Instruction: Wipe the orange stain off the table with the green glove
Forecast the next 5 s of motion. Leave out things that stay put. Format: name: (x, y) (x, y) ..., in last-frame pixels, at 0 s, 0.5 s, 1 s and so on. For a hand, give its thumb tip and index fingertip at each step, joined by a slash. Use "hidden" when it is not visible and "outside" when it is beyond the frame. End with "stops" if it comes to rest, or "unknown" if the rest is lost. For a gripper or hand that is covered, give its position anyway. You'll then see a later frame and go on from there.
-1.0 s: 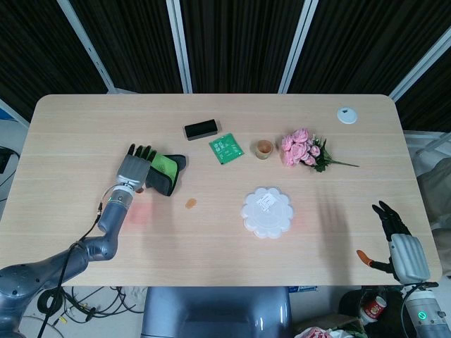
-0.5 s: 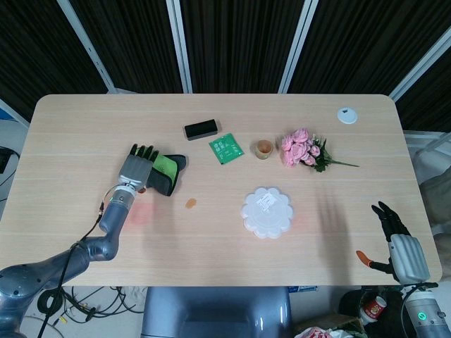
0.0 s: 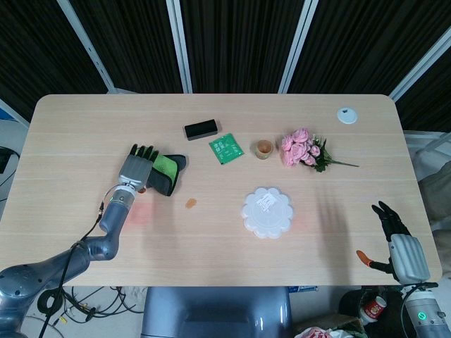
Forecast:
green and black glove: (162, 172) (162, 172) (165, 172) (183, 179) (196, 193) (187, 198) (158, 184) (169, 193) (198, 202) (181, 183) (161, 188)
left robot hand: (144, 189)/(157, 151) (147, 186)/(159, 154) (153, 175)/(159, 165) (169, 180)/(177, 169) (184, 193)/(193, 184) (180, 199)/(188, 191) (153, 185)/(162, 175) (165, 195)/(174, 186) (195, 204)/(204, 195) (177, 183)/(186, 174) (156, 189)/(166, 179)

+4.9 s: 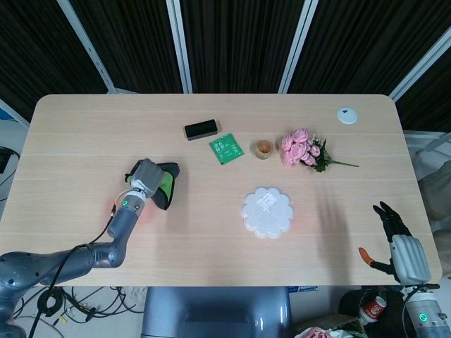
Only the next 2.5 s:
green and black glove: (156, 183) (180, 206) (185, 189) (137, 169) (108, 182) (108, 182)
left robot hand: (151, 184)/(161, 174) (176, 208)/(185, 199) (180, 189)/(190, 180) (130, 170)/(139, 160) (107, 183)/(115, 142) (87, 206)/(92, 159)

